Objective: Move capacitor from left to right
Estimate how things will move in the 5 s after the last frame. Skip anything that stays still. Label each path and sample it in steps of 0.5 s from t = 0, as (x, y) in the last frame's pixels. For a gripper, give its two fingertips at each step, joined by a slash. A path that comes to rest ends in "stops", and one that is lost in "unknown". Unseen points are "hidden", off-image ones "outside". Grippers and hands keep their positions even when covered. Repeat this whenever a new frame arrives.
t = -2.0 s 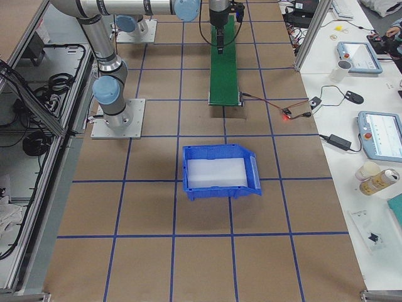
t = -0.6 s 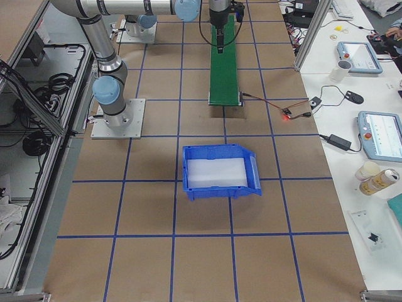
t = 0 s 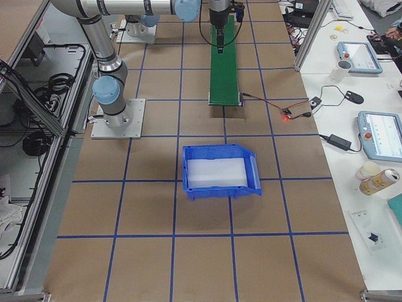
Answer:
robot's left gripper: outside outside/(212, 2) outside/(209, 2) outside outside (236, 9)/(236, 11) (233, 17)/(232, 19) (229, 18)/(229, 21) (228, 12)/(228, 19) outside/(219, 4) outside
robot's right gripper: (220, 40)/(220, 53) (220, 41)/(220, 53) (220, 41)/(220, 53) (220, 40)/(220, 53) (220, 40)/(220, 53) (220, 40)/(220, 53) (220, 40)/(220, 53) (220, 40)/(220, 53) (220, 40)/(220, 53) (221, 41)/(221, 54) (226, 55)/(227, 67)

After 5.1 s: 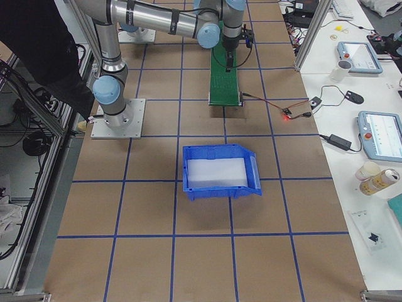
robot's right gripper: (227, 59)/(227, 71) (227, 75)/(228, 88) (227, 77)/(228, 89) (227, 75)/(227, 88) (228, 75)/(228, 90) stops

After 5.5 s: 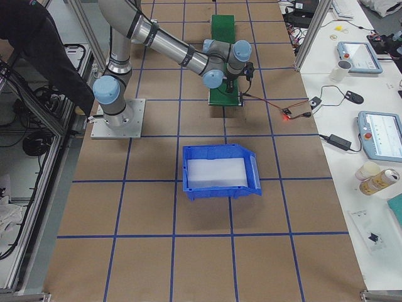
small dark cylindrical capacitor: hidden hidden (227, 93) (229, 94) (234, 97) (239, 100) (232, 128) (226, 157) (222, 172) (221, 177) (222, 179)
robot's right gripper: (227, 76)/(227, 91) (227, 76)/(227, 91) (227, 81)/(227, 94) (227, 90)/(227, 95) (233, 88)/(234, 92) (237, 98)/(238, 103) (226, 137)/(228, 143) (219, 160)/(222, 166) (220, 170)/(222, 176) (219, 166)/(224, 179) (219, 163)/(226, 180)

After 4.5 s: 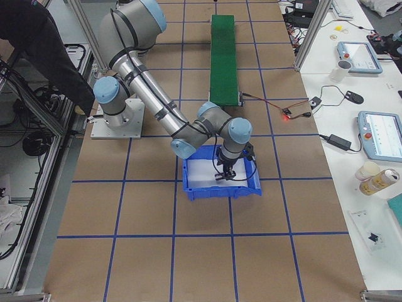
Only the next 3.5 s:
robot's right gripper: (219, 166)/(224, 178) (219, 163)/(226, 180) (221, 154)/(229, 172) (213, 126)/(220, 143) (218, 105)/(224, 122) (224, 52)/(229, 65) (219, 35)/(221, 48) (218, 35)/(221, 47)

